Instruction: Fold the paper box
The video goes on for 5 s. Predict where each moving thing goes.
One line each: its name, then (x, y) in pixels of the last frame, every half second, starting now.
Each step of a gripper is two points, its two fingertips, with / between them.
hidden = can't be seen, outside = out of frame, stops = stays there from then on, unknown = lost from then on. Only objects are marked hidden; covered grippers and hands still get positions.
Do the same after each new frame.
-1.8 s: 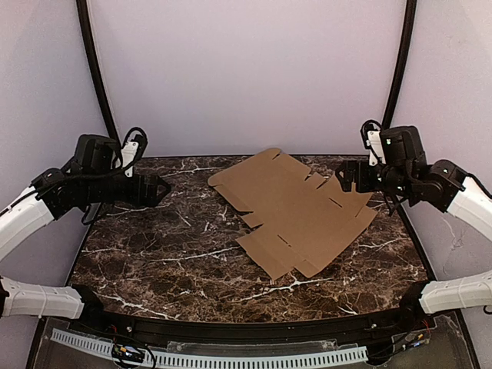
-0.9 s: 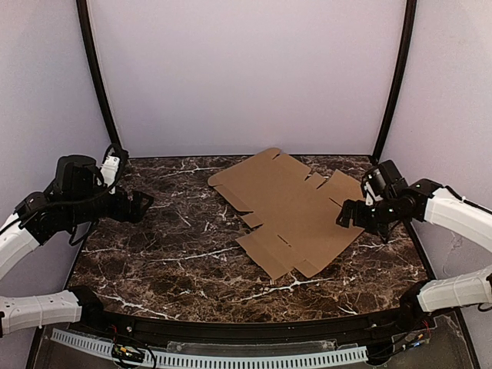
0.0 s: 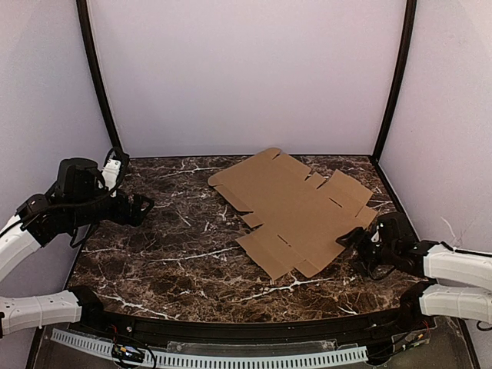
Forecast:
brown cardboard box blank: (292, 211) (292, 211) (291, 208) (291, 208) (290, 207) (288, 206) (271, 207) (258, 213) (249, 211) (247, 202) (248, 210)
robot's left gripper: (126, 195)/(153, 203) (126, 195)/(153, 203) (126, 195)/(153, 203) (126, 196)/(154, 204) (127, 196)/(154, 204) (125, 197)/(153, 205) (121, 195)/(149, 203) stops
robot's right gripper: (338, 240)/(350, 260) (335, 234)/(343, 253) (334, 230)/(339, 249) (333, 228)/(336, 244) (332, 233)/(333, 241) (335, 232)/(335, 232) (322, 220)/(322, 220) (315, 222)/(315, 222) (316, 202)/(316, 202) (315, 186)/(315, 186) (297, 161)/(297, 161)

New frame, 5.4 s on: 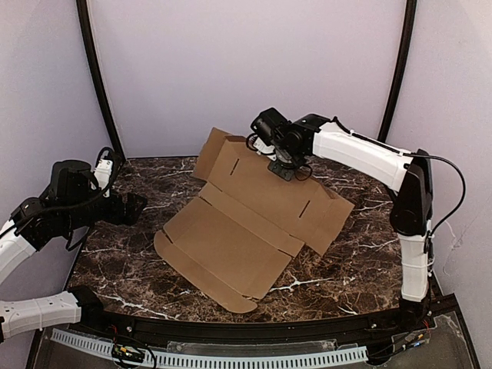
brown cardboard box blank: (251, 220) (248, 231) (242, 238) (240, 241) (238, 242) (233, 243) (230, 247) (232, 252) (229, 256) (224, 260) (221, 263)
robot's left gripper: (118, 194)/(146, 201) (119, 194)/(147, 200) (148, 175)/(156, 175) (165, 172)/(165, 172) (178, 177)/(178, 177) (187, 185)/(187, 185) (196, 185)/(196, 185) (179, 188)/(179, 188) (162, 214)/(162, 214) (153, 223)/(153, 223) (155, 230)/(155, 230)
robot's right gripper: (288, 164)/(288, 164) (266, 165)/(266, 165) (254, 172)/(254, 172) (250, 177)/(250, 177) (248, 180)/(248, 180) (246, 180)/(246, 180) (244, 184)/(244, 184) (245, 186)/(245, 186) (249, 182)/(249, 182) (250, 189)/(250, 189) (250, 191)/(250, 191)

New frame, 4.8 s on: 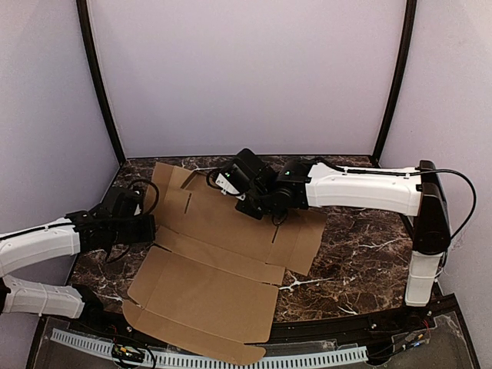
brown cardboard box blank: (221, 263) (222, 264) (223, 265) (223, 266) (221, 270) (222, 263) (223, 247) (225, 231) (229, 241) (231, 242) (233, 239)
robot's left gripper: (154, 227)/(154, 227) (161, 232)/(161, 232) (171, 235)/(171, 235) (171, 242)/(171, 242) (177, 243)/(177, 243) (176, 250)/(176, 250) (173, 253)/(173, 253) (158, 233)/(158, 233) (141, 230)/(141, 230) (129, 218)/(130, 218) (133, 212)/(133, 212)
robot's right gripper: (250, 191)/(250, 191) (251, 192)/(251, 192) (250, 193)/(250, 193) (248, 193)/(248, 193) (245, 195)/(245, 195) (240, 205)/(240, 205) (235, 208)/(235, 208) (229, 184)/(229, 184) (229, 198)/(229, 198) (236, 194)/(236, 194) (239, 189)/(239, 189)

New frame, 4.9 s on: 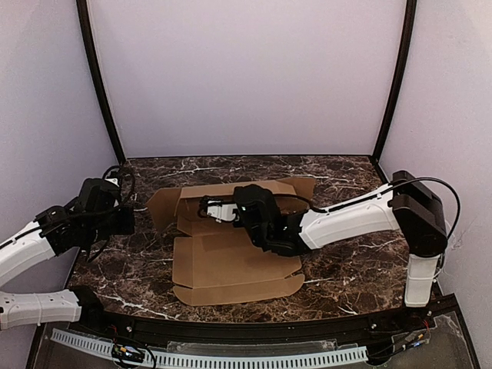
brown cardboard box blank: (233, 239) (235, 238) (240, 237) (245, 235) (247, 233) (248, 232) (247, 232) (246, 232) (246, 234) (247, 247) (253, 270)
robot's left gripper: (131, 214)/(131, 214) (140, 212)/(140, 212) (161, 209)/(161, 209) (171, 209)/(171, 209) (179, 198)/(179, 198) (184, 202)/(184, 202) (173, 203)/(173, 203) (170, 192)/(170, 192) (183, 193)/(183, 193) (185, 195)/(185, 195) (191, 208)/(191, 208)
robot's right gripper: (238, 190)/(238, 190) (241, 189)/(241, 189) (244, 188)/(244, 188) (246, 181)/(246, 181) (247, 177)/(247, 177) (247, 176)/(247, 176) (247, 176)/(247, 176) (247, 176)/(247, 176) (246, 174)/(246, 174) (250, 177)/(250, 177) (256, 197)/(256, 197)

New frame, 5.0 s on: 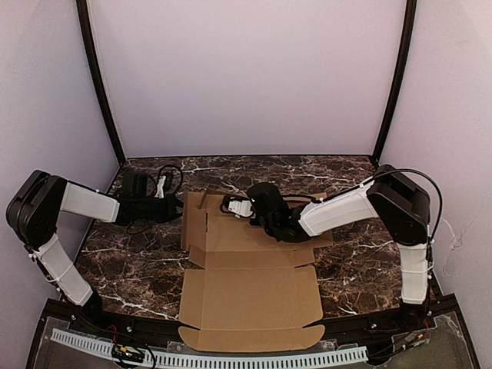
brown cardboard box blank: (253, 272) (254, 267) (256, 255) (254, 259) (254, 262) (255, 263) (255, 264) (255, 265) (254, 266) stops
robot's left gripper: (191, 209)/(191, 209) (188, 212)/(188, 212) (192, 230)/(192, 230) (191, 231)/(191, 231) (185, 232)/(188, 232) (186, 229)/(190, 232) (192, 229)/(197, 233) (195, 228)/(202, 233) (198, 227)/(207, 232) (192, 224)/(202, 229) (192, 222)/(203, 226)
robot's right gripper: (256, 197)/(256, 197) (255, 191)/(255, 191) (254, 186)/(254, 186) (250, 195)/(250, 195) (252, 199)/(252, 198) (253, 201)/(253, 201) (253, 203)/(253, 203) (253, 204)/(253, 204) (252, 206)/(252, 206) (251, 212)/(251, 212) (249, 214)/(249, 214)

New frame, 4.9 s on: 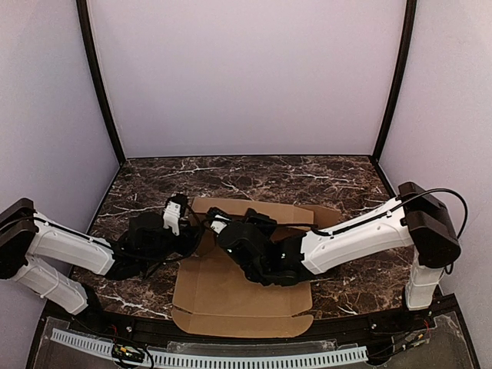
brown cardboard box blank: (251, 268) (248, 268) (246, 268) (245, 269) (242, 270) (248, 275) (255, 281) (257, 284) stops
robot's left gripper: (191, 222)/(203, 227) (196, 219)/(204, 222) (198, 218)/(198, 218) (198, 217)/(198, 217) (197, 216)/(197, 216) (216, 214)/(216, 214) (233, 218)/(233, 218) (236, 219)/(236, 219) (234, 219)/(238, 222) (224, 215)/(232, 223) (228, 220)/(235, 226)
robot's right gripper: (250, 214)/(250, 214) (248, 214)/(249, 214) (245, 220)/(248, 216) (235, 244)/(249, 217) (248, 259)/(265, 224) (260, 236)/(280, 201) (259, 194)/(265, 187) (244, 196)/(244, 196) (235, 201)/(235, 201) stops

